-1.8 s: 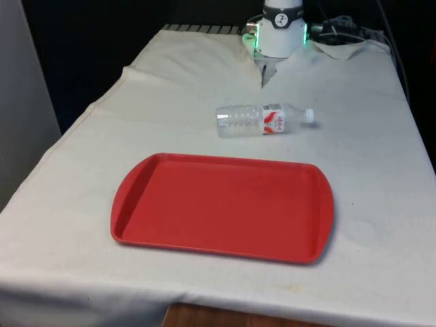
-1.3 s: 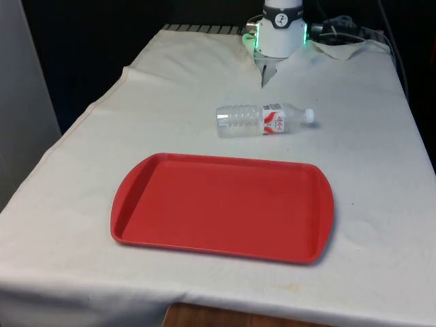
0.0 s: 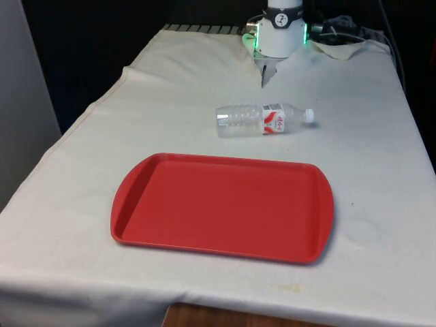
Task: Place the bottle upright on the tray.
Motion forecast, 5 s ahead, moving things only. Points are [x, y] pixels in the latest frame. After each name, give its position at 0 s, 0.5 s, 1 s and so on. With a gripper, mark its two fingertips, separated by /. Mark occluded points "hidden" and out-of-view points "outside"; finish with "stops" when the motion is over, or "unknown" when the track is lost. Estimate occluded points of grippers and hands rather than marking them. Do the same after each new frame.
black two-finger robot gripper: outside [279, 25]/[326, 24] [281, 27]/[328, 27] [283, 31]/[330, 30] [285, 39]/[331, 37] [283, 49]/[328, 47] [273, 56]/[317, 53] [267, 60]/[309, 57] [263, 64]/[305, 59] [266, 69]/[305, 62] [268, 73]/[305, 65]

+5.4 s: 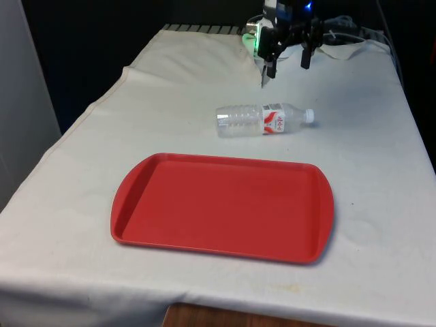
black two-finger robot gripper: [270, 76]/[305, 67] [272, 77]/[303, 67] [274, 78]/[302, 66] [276, 79]/[300, 66] [278, 79]/[298, 65] [280, 81]/[296, 65] [282, 82]/[294, 65] [285, 82]/[292, 65] [287, 83]/[290, 65] [290, 84]/[286, 66] [293, 85]/[284, 66]

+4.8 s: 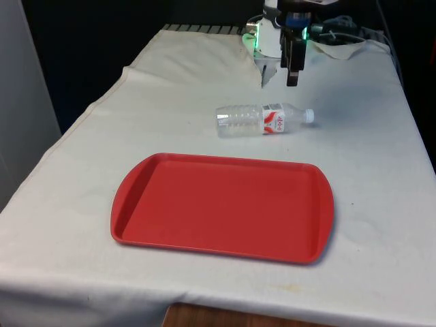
black two-finger robot gripper: [292, 84]/[285, 66] [294, 85]/[283, 67] [294, 88]/[280, 69] [290, 89]/[274, 69] [290, 90]/[273, 70] [290, 90]/[273, 70] [286, 94]/[272, 74] [283, 97]/[270, 77] [282, 99]/[270, 79] [281, 101]/[269, 82] [280, 104]/[268, 85]

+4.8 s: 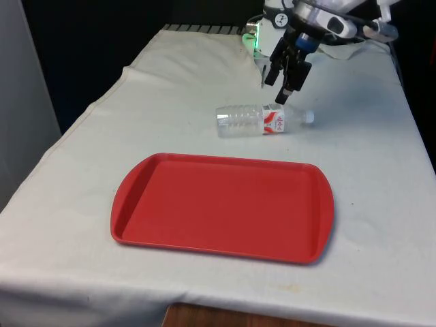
black two-finger robot gripper: [280, 102]/[268, 84] [279, 106]/[268, 88] [280, 107]/[268, 90] [280, 109]/[268, 92] [280, 114]/[269, 95] [280, 119]/[269, 99] [280, 124]/[270, 103] [279, 126]/[269, 105] [279, 127]/[269, 106] stops

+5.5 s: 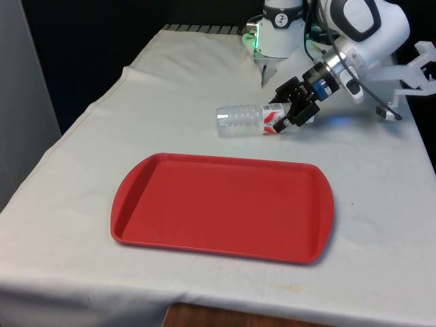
clear plastic bottle with red label: [262, 120] [262, 118] [262, 117] [261, 109] [259, 98] [258, 87] [258, 78] [258, 69] [258, 63] [257, 48] [256, 34]
black two-finger robot gripper: [277, 129]/[268, 108] [273, 125]/[267, 108] [270, 121]/[266, 108] [269, 114]/[265, 102] [268, 103]/[265, 91] [267, 93]/[264, 80] [267, 83]/[264, 70] [268, 75]/[265, 62] [268, 67]/[265, 55] [267, 53]/[264, 41] [266, 38]/[263, 27]

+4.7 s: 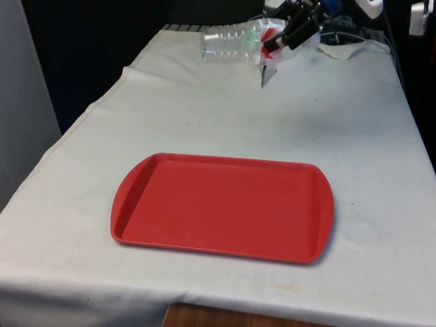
clear plastic bottle with red label: [257, 42] [255, 33] [254, 30] [252, 27] [250, 28] [248, 28] [246, 28] [246, 31] [248, 38] [250, 45] [253, 51]
black two-finger robot gripper: [266, 46]/[264, 34] [265, 36]/[262, 25] [263, 33]/[261, 21] [261, 29]/[259, 18] [259, 29]/[257, 17] [257, 28]/[256, 17] [255, 28]/[254, 17] [255, 29]/[254, 19] [257, 35]/[255, 24] [257, 41]/[256, 31] [259, 47]/[258, 35]

